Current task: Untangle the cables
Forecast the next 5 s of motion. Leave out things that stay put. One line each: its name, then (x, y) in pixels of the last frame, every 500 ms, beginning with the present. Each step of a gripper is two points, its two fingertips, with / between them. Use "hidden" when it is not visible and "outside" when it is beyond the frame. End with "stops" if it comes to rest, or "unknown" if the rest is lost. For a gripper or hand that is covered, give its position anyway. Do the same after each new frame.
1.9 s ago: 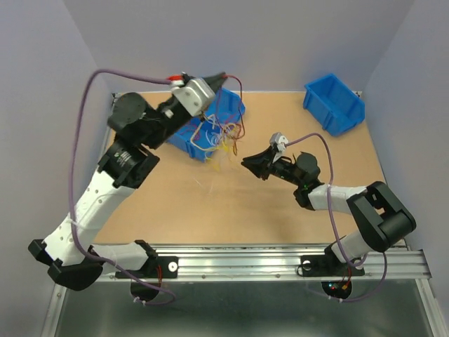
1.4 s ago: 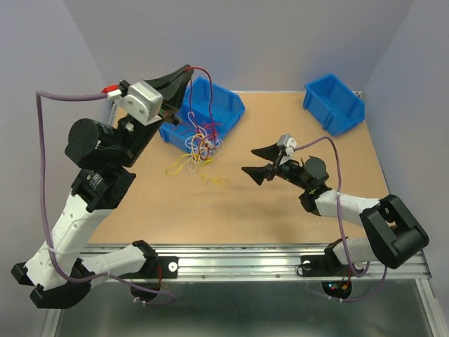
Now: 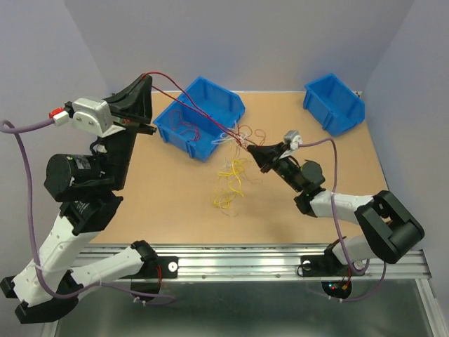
thick red cable: (195, 110) (186, 130) (203, 166) (223, 191) (224, 183) (224, 166) (218, 142) (200, 107) (211, 112) (217, 113) (213, 105)
white cable: (232, 137) (222, 155) (212, 186) (207, 206) stops
thick yellow cable: (231, 181) (245, 181) (229, 191) (209, 199) stops
thin yellow wire: (225, 199) (245, 192) (233, 203) (214, 216) stops
tangle of thin white and red wires: (243, 138) (228, 150) (193, 193) (171, 224) (174, 224) (176, 223) (178, 223) stops
robot's left gripper: (147, 72)/(147, 72) (165, 101)/(165, 101) (214, 124)/(214, 124) (236, 143)/(236, 143) (244, 133)/(244, 133) (240, 117)/(240, 117) (195, 71)/(195, 71) (187, 69)/(187, 69) (198, 75)/(198, 75) (197, 78)/(197, 78) (219, 74)/(219, 74)
robot's right gripper: (249, 145)/(249, 145) (286, 137)/(288, 137) (281, 153)/(294, 144) (263, 175)/(270, 158) (229, 190)/(230, 171) (217, 191)/(217, 178) (212, 183)/(212, 183) (209, 186)/(211, 170) (202, 162)/(213, 149) (215, 146)/(215, 146) (219, 128)/(219, 128)

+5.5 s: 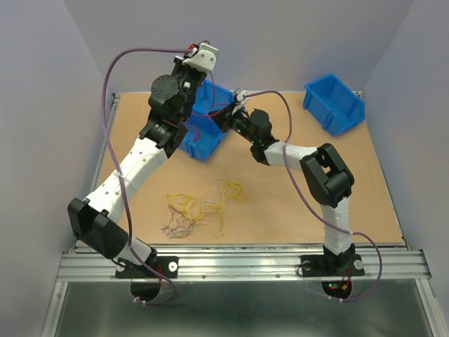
thick red cable: (209, 97) (194, 115) (194, 125) (192, 128) (189, 128) (187, 125) (185, 123) (186, 124) (193, 128) (198, 132) (199, 136)
robot's left gripper: (195, 47)/(195, 47) (174, 67)/(174, 67) (177, 85)/(177, 85) (168, 82)/(168, 82) (169, 81)/(169, 81) (167, 76)/(167, 76) (168, 75)/(168, 75) (168, 83)/(168, 83) (183, 105)/(183, 105) (195, 105)/(195, 105) (191, 130)/(191, 130)
robot's right gripper: (208, 114)/(208, 114) (198, 129)/(198, 129) (195, 137)/(195, 137) (197, 143)/(206, 138) (200, 145)/(210, 139) (200, 140)/(210, 133) (199, 129)/(199, 129) (200, 134)/(200, 134) (207, 137)/(207, 137) (218, 129)/(218, 129) (222, 129)/(222, 129)

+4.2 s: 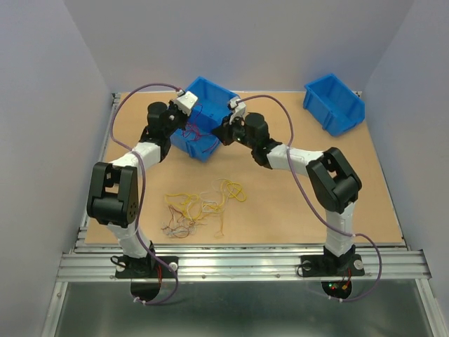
white cable: (208, 206) (208, 206) (208, 206) (208, 206) (208, 206) (208, 206) (208, 206) (208, 206) (208, 204) (206, 198) (210, 176)
thick yellow cable: (209, 199) (209, 199) (209, 199) (209, 199) (209, 199) (209, 199) (209, 199) (209, 199) (209, 199) (208, 197) (203, 191)
thin yellow wire: (214, 216) (214, 216) (214, 216) (214, 216) (214, 216) (214, 216) (214, 216) (214, 216) (214, 215) (214, 210) (210, 187)
robot's left gripper: (190, 109)/(190, 109) (195, 113)/(195, 113) (188, 116)/(191, 136) (183, 96)/(191, 118) (164, 87)/(184, 104) (168, 109)/(187, 120) (210, 166)/(216, 185) (210, 186)/(212, 199) (209, 190)/(209, 190) (204, 178)/(204, 178) (225, 138)/(225, 138)
robot's right gripper: (211, 131)/(211, 131) (221, 128)/(221, 128) (223, 129)/(223, 129) (225, 131)/(225, 131) (226, 130)/(227, 130) (232, 132)/(237, 129) (234, 142)/(243, 136) (245, 140)/(257, 134) (246, 147)/(258, 142) (246, 147)/(256, 143) (230, 160)/(236, 147)

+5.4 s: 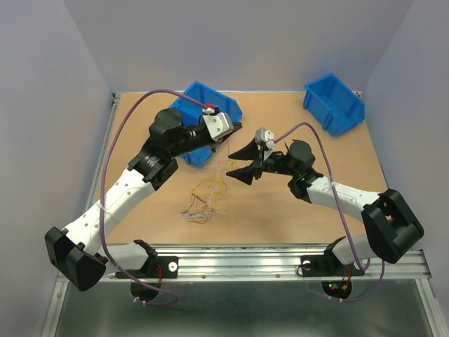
white cable: (220, 164) (220, 162) (220, 161) (218, 159) (216, 157) (222, 148) (216, 118) (214, 88) (214, 95) (215, 104) (216, 110)
thick yellow cable: (215, 182) (215, 183) (221, 186) (223, 187) stops
thin yellow wire: (222, 176) (224, 180) (229, 187) stops
robot's left gripper: (242, 125)/(242, 125) (221, 129)/(221, 129) (213, 128)/(213, 128) (205, 124)/(205, 124) (202, 122)/(202, 122) (205, 114)/(205, 114) (202, 99)/(202, 99) (198, 80)/(198, 80) (197, 89)/(197, 89) (197, 92)/(197, 92) (193, 89)/(201, 93)
robot's right gripper: (225, 172)/(228, 156) (223, 174)/(224, 166) (222, 172)/(227, 156) (223, 165)/(229, 154) (223, 160)/(223, 160) (234, 143)/(234, 143) (228, 101)/(228, 101) (224, 55)/(224, 55) (223, 81)/(223, 81) (225, 105)/(225, 105) (229, 102)/(229, 102)

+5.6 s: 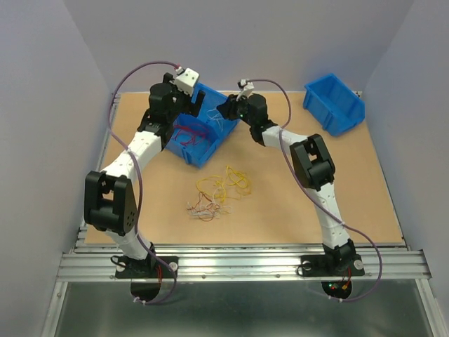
thick yellow cable: (224, 185) (224, 185) (224, 185) (224, 185) (224, 185) (225, 185) (226, 186) (230, 180) (236, 173) (237, 137) (251, 89)
thin yellow wire: (232, 189) (232, 189) (232, 189) (232, 189) (232, 189) (232, 189) (232, 189) (234, 191) (237, 193) (243, 191) (255, 192)
robot's left gripper: (180, 87)/(201, 99) (178, 111)/(199, 121) (190, 117)/(208, 129) (201, 139)/(213, 157) (198, 139)/(210, 159) (197, 140)/(209, 160) (196, 139)/(210, 160) (203, 144)/(214, 166) (209, 150)/(217, 172) (214, 155)/(221, 177) (217, 156)/(224, 177)
robot's right gripper: (217, 107)/(222, 106) (222, 117)/(230, 114) (227, 132)/(239, 123) (242, 157)/(253, 147) (228, 178)/(238, 167) (220, 171)/(231, 162) (224, 170)/(224, 170) (241, 161)/(241, 161) (241, 148)/(241, 148) (241, 94)/(241, 94) (263, 25)/(263, 25)

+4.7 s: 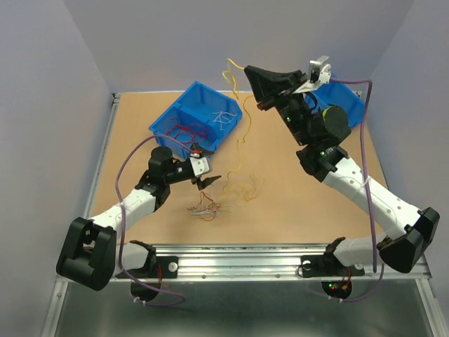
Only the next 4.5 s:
thick yellow cable: (237, 121) (256, 87) (268, 76) (285, 68) (316, 70) (388, 72) (364, 64) hidden hidden (352, 73)
thin yellow wire: (246, 190) (257, 192) (260, 187) (255, 175) (243, 158) (215, 145) (212, 143) (230, 163) (234, 171) (234, 174)
tangle of thin white and red wires: (206, 207) (210, 201) (213, 195) (215, 188) (215, 182) (199, 168) (193, 167) (197, 172) (199, 174) (199, 175)
robot's left gripper: (214, 153)/(221, 175) (219, 157)/(225, 178) (236, 160)/(240, 174) (235, 163)/(237, 166) (220, 153)/(220, 153) (185, 132)/(185, 132) (189, 133)/(189, 133) (211, 148)/(211, 148) (215, 155)/(215, 155) (216, 156)/(216, 156)
robot's right gripper: (247, 65)/(247, 65) (270, 12)/(270, 12) outside outside outside outside outside outside (393, 1)/(393, 1) (367, 49)/(367, 49)

